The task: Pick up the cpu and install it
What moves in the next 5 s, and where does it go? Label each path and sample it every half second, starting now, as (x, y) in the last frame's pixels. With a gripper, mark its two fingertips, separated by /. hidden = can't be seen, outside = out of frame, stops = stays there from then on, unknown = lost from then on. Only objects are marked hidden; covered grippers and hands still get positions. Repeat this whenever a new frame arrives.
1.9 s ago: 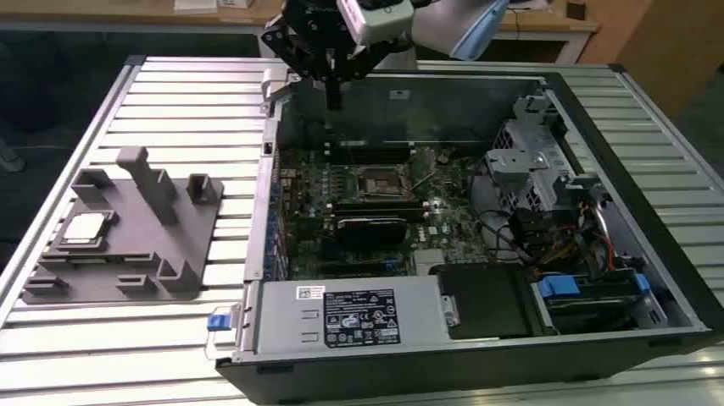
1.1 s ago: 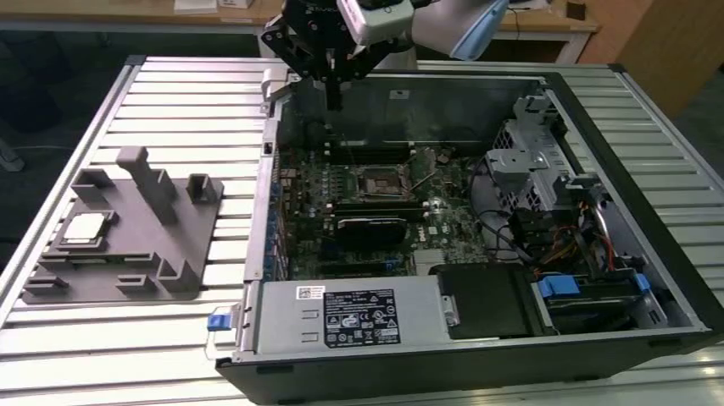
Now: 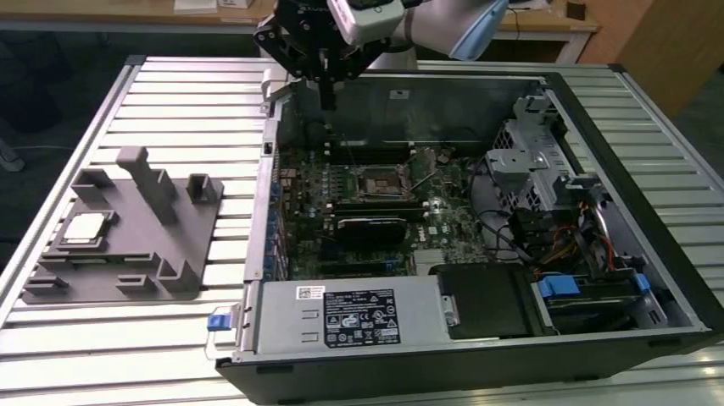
gripper: (327, 106)/(327, 106) (321, 106)/(320, 106) (314, 106)/(314, 106) (308, 106)/(308, 106) (301, 106)/(301, 106) (294, 106)/(294, 106) (288, 106)/(287, 106) (281, 106)/(281, 106) (276, 106)/(275, 106) (271, 106)/(271, 106) (267, 106)/(266, 106)

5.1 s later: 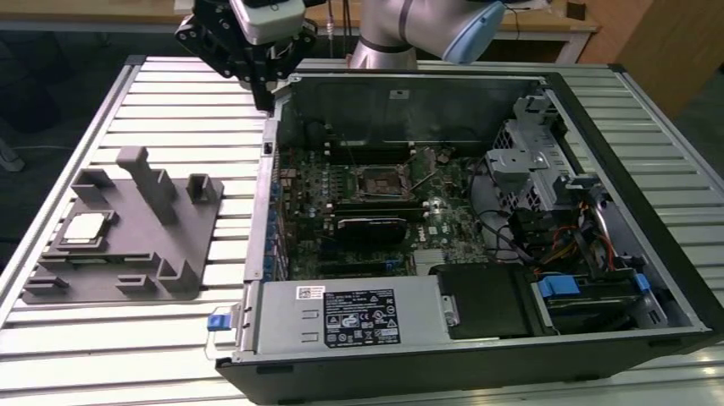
gripper: (266, 106)/(265, 106) (260, 106)/(260, 106) (253, 106)/(253, 106) (246, 106)/(246, 106) (238, 106)/(237, 106) (231, 106)/(230, 106) (224, 106)/(223, 106) (215, 107)/(214, 107) (205, 107)/(204, 107) (195, 107)/(194, 107) (186, 108)/(185, 108)

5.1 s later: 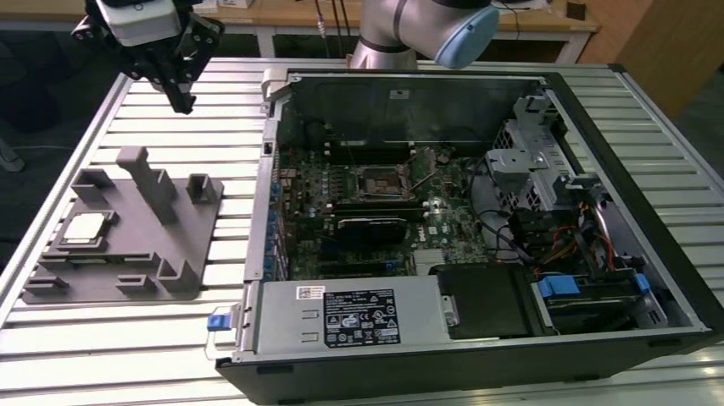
gripper: (184, 108)/(183, 108) (172, 108)/(172, 108) (162, 109)/(162, 108) (152, 109)/(151, 109) (143, 109)/(142, 109) (136, 110)/(135, 109) (127, 110)/(126, 110) (118, 110)/(117, 110) (109, 110)/(108, 110) (101, 110)/(100, 110) (92, 111)/(91, 111)

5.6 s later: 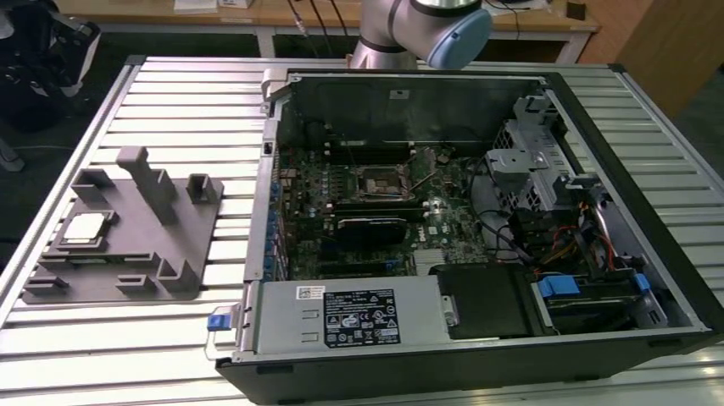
gripper: (79, 111)/(78, 111) (73, 113)/(72, 113) (71, 117)/(70, 117) (70, 123)/(69, 123) (69, 128)/(69, 128) (70, 133)/(69, 133) (69, 139)/(69, 139) (69, 145)/(69, 145) (71, 151)/(71, 151) (72, 157)/(71, 157) (71, 162)/(70, 162)

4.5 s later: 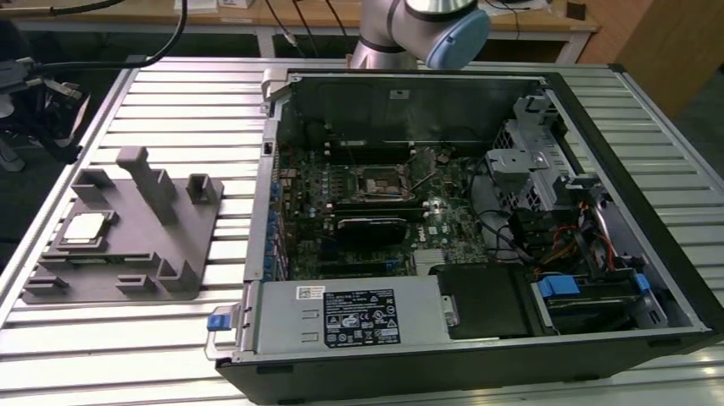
gripper: (72, 157)/(71, 157) (71, 162)/(70, 162) (72, 166)/(71, 166) (71, 168)/(71, 168) (71, 168)/(71, 168) (70, 168)/(69, 168) (69, 170)/(69, 170) (69, 172)/(68, 172) (68, 175)/(68, 175) (69, 180)/(68, 180) (68, 184)/(68, 184)

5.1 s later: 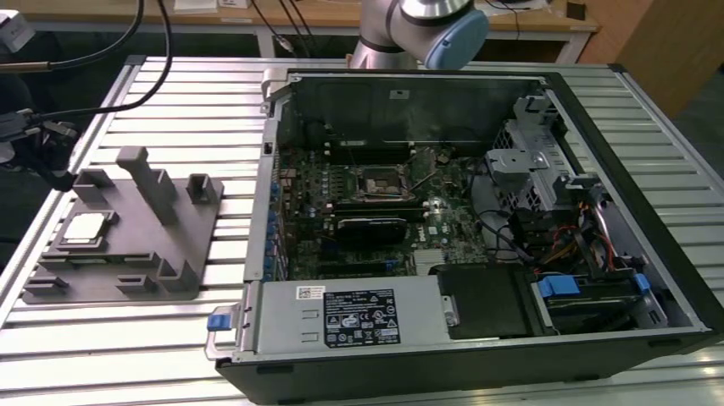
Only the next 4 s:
gripper: (68, 185)/(68, 185) (67, 188)/(67, 188) (67, 192)/(67, 192) (68, 196)/(68, 196) (69, 200)/(68, 200) (68, 203)/(68, 203) (69, 207)/(69, 207) (70, 211)/(70, 211) (72, 214)/(71, 214)

